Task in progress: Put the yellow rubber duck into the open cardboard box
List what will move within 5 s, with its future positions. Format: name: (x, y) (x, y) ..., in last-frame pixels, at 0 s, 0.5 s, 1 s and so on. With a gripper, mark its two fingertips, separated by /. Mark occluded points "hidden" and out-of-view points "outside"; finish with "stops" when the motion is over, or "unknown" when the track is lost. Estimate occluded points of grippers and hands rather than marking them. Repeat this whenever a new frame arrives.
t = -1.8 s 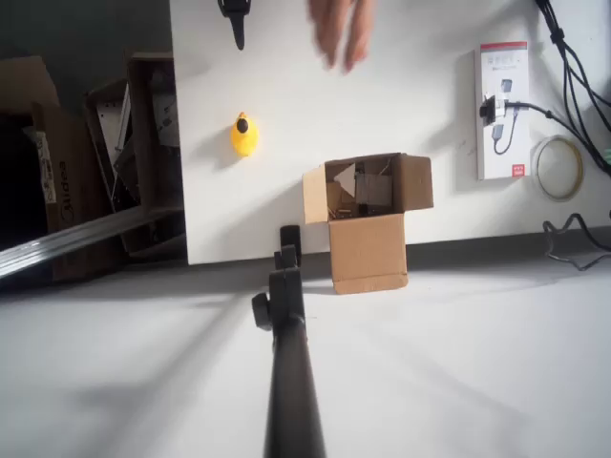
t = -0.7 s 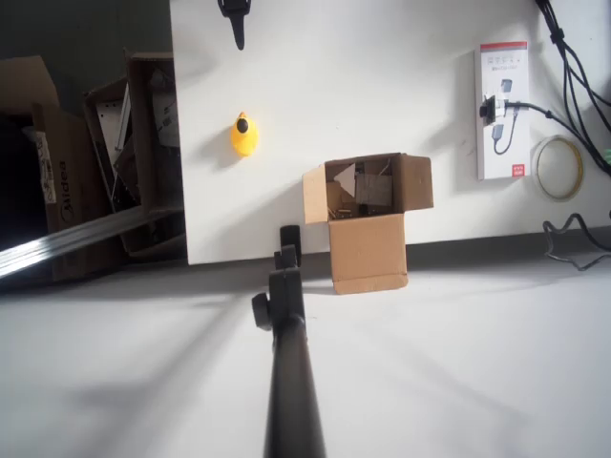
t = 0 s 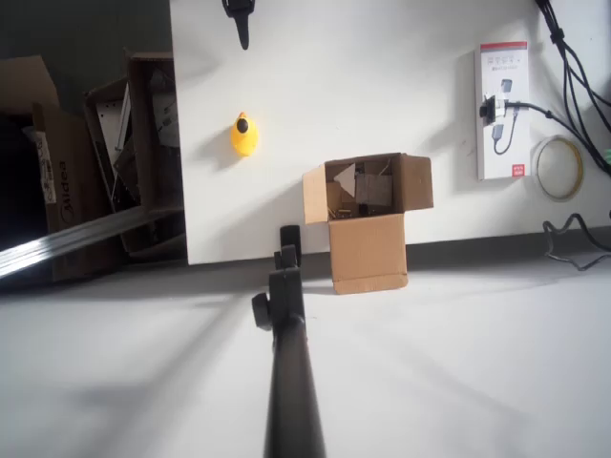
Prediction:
black robot gripper: (245, 49)/(245, 45) (243, 50)/(243, 46) (244, 49)/(244, 45) (245, 49)/(245, 45) (244, 62)/(243, 53) (242, 75)/(240, 61) (241, 89)/(238, 69) (247, 115)/(244, 97) (250, 134)/(246, 113) (247, 137)/(244, 117) (245, 136)/(243, 120)

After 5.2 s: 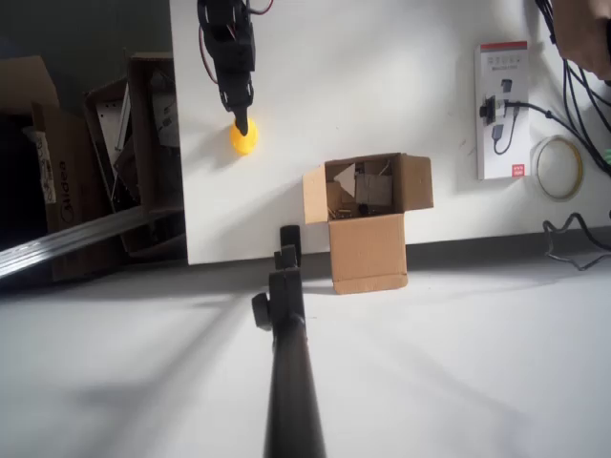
yellow rubber duck: (243, 135) (242, 132) (274, 130) (308, 142) (342, 155) (361, 165) (360, 189) (374, 194) (382, 192) stops
black robot gripper: (244, 135)/(243, 120) (242, 131)/(241, 118) (275, 125)/(272, 116) (309, 137)/(305, 130) (343, 149)/(338, 143) (363, 158)/(357, 151) (364, 164)/(351, 149) (354, 157)/(347, 149) (339, 142)/(338, 139) (325, 125)/(324, 123) (288, 86)/(287, 83)

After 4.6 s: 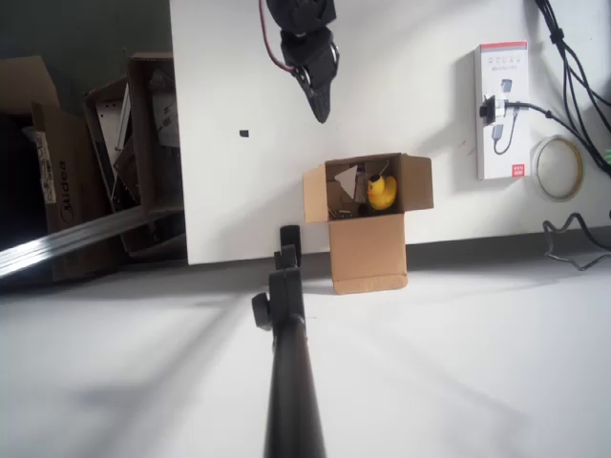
black robot gripper: (323, 122)/(322, 119) (279, 76)/(278, 74) (235, 31)/(235, 28) (221, 29)/(221, 25) (225, 51)/(225, 47) (241, 51)/(241, 47) (247, 52)/(247, 49) stops

